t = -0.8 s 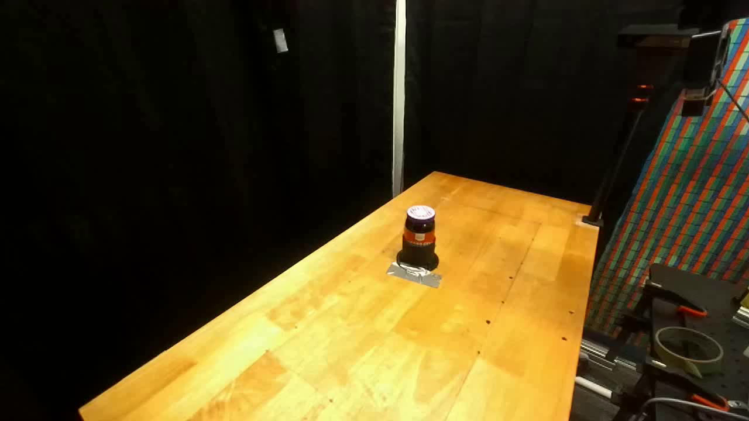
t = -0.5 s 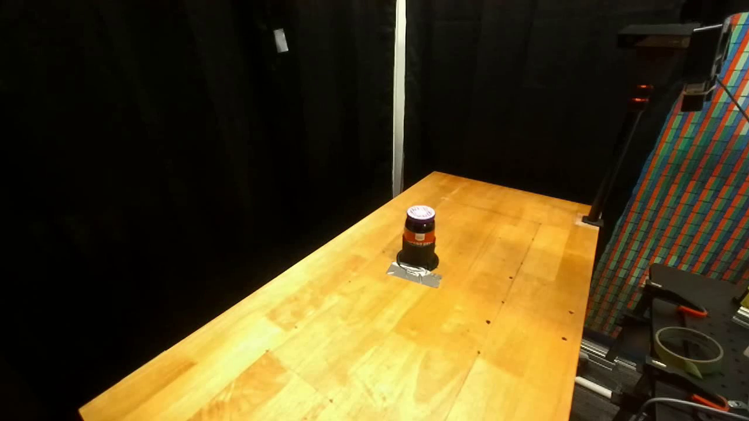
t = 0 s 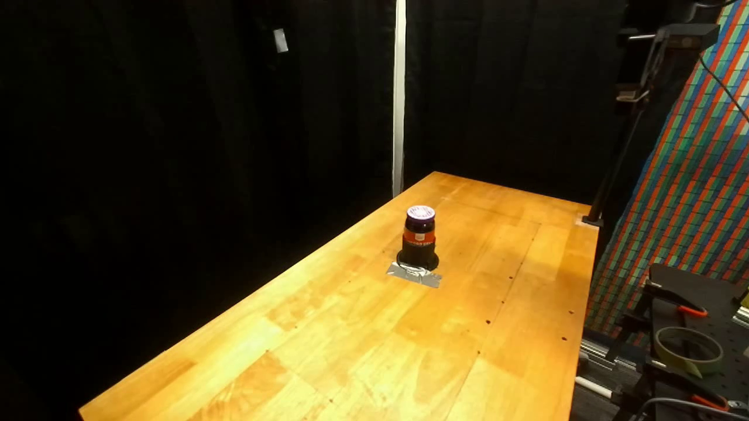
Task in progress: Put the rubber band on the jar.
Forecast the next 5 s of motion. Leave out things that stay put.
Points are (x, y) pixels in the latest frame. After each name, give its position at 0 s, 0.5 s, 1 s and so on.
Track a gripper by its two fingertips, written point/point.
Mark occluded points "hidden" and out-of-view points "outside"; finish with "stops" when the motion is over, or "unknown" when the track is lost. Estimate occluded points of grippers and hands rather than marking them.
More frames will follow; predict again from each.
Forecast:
thin light rubber band: (631, 98) (521, 138) (449, 169) (424, 188) (417, 201) (417, 211) (422, 215) (428, 219) (435, 226) (432, 226) (429, 227)
gripper: (634, 104)/(623, 115) (512, 138)/(496, 150) (456, 173)/(435, 185) (434, 188)/(411, 200) (426, 201)/(403, 214) (425, 208)/(403, 221) (426, 212)/(404, 225) (447, 220)/(423, 235) (453, 226)/(432, 238) (450, 233)/(442, 237) (448, 234)/(446, 235)

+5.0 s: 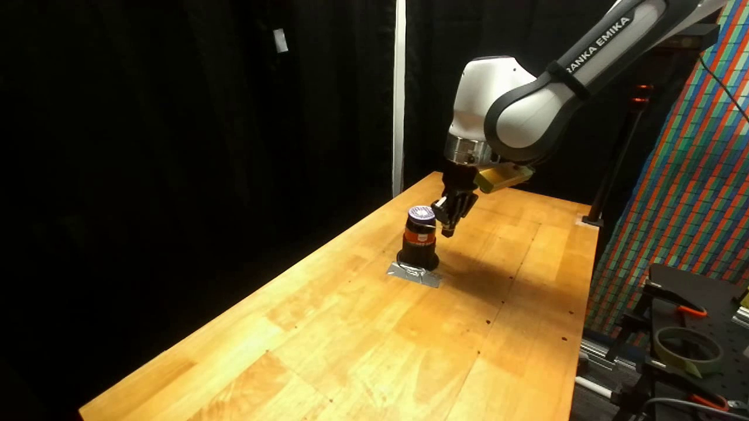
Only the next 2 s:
gripper: (448, 234)/(446, 235) (442, 232)/(439, 233) (440, 230)/(437, 231) (441, 221)/(439, 221) (445, 214)/(443, 214)

